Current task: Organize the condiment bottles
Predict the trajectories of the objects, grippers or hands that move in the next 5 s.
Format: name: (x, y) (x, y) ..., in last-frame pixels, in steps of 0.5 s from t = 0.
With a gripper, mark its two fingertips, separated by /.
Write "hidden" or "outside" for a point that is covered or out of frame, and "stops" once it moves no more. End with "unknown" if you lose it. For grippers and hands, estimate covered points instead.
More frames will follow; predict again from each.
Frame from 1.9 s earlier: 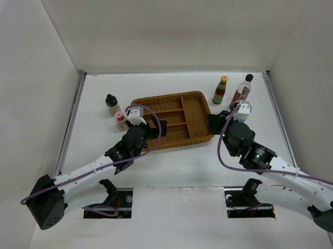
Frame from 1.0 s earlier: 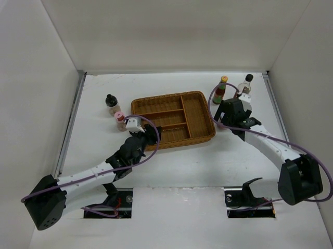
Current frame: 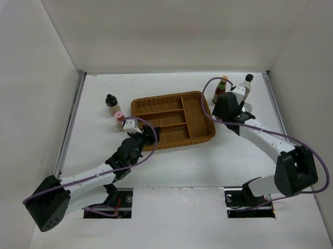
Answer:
blue-label shaker with silver lid: (241, 115) (241, 115) (241, 115) (241, 115) (241, 115) (239, 114) (225, 108) (198, 105) (196, 107) stops
robot's right gripper: (218, 109)/(230, 113) (191, 93)/(203, 95) (188, 100)/(199, 100) (191, 93)/(206, 95) (242, 103)/(258, 112) (237, 107)/(253, 114) (228, 103)/(241, 107) (195, 99)/(207, 100) (188, 100)/(204, 101) (216, 74)/(233, 80) (217, 80)/(229, 83)

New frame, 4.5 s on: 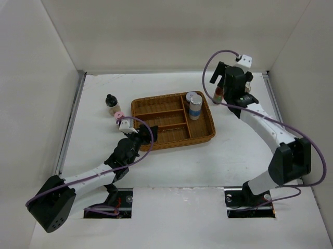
sauce bottle with yellow cap: (220, 91) (219, 91) (220, 94) (213, 109) (203, 114) (198, 117) stops
tall clear bottle with red label: (241, 94) (241, 94) (241, 94) (241, 94) (241, 94) (241, 94) (241, 94) (241, 94) (242, 94) (236, 71) (190, 78)
robot's right gripper: (216, 74)/(233, 80) (217, 80)/(228, 83) (221, 84)/(228, 85) (213, 94)/(221, 95) (199, 106)/(207, 106) (197, 107)/(205, 107) (217, 89)/(235, 94) (240, 75)/(257, 82) (245, 78)/(252, 80) (245, 53)/(253, 55) (187, 40)/(196, 39)

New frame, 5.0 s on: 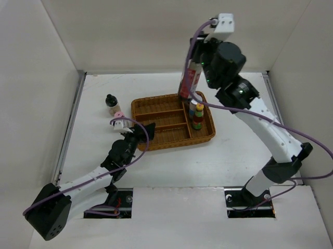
tall clear bottle with red label: (191, 78) (174, 90) (171, 106) (175, 103) (178, 107) stops
spice jar with pink cap: (121, 121) (121, 121) (121, 121) (121, 121) (121, 121) (121, 121) (121, 121) hidden hidden (136, 105) (161, 113)
robot's left gripper: (142, 124)/(154, 123) (140, 124)/(152, 123) (140, 125)/(152, 123) (141, 126)/(153, 124) (141, 126)/(153, 124) (137, 127)/(149, 124) (120, 117)/(134, 110) (110, 122)/(125, 114) (114, 119)/(124, 114) (122, 104)/(131, 101) (155, 106)/(164, 105)
robot's right gripper: (192, 37)/(201, 37) (164, 77)/(172, 75) (165, 87)/(172, 85) (171, 84)/(178, 82) (176, 93)/(182, 91) (171, 92)/(185, 90) (188, 92)/(207, 92) (219, 121)/(229, 126) stops

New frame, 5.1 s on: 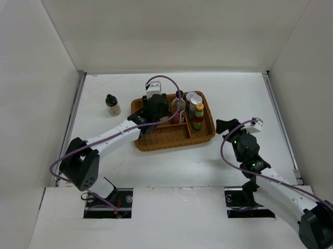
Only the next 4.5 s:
short shaker with black cap: (113, 105) (113, 105) (113, 105) hidden hidden (126, 103) (142, 112) (147, 117) stops
robot's left gripper: (156, 107)/(165, 106) (158, 114)/(167, 114) (141, 111)/(158, 108) (104, 108)/(117, 99) (104, 105)/(117, 97) (109, 104)/(119, 98) (138, 108)/(150, 105) (138, 119)/(150, 116) (120, 112)/(138, 104) (102, 146)/(113, 131)
robot's right gripper: (217, 120)/(228, 125) (217, 120)/(228, 125) (217, 120)/(228, 126) (213, 122)/(226, 128) (209, 124)/(222, 129) (208, 124)/(221, 129) (208, 124)/(222, 128) (209, 123)/(222, 128) (216, 122)/(223, 125) (218, 121)/(230, 127)

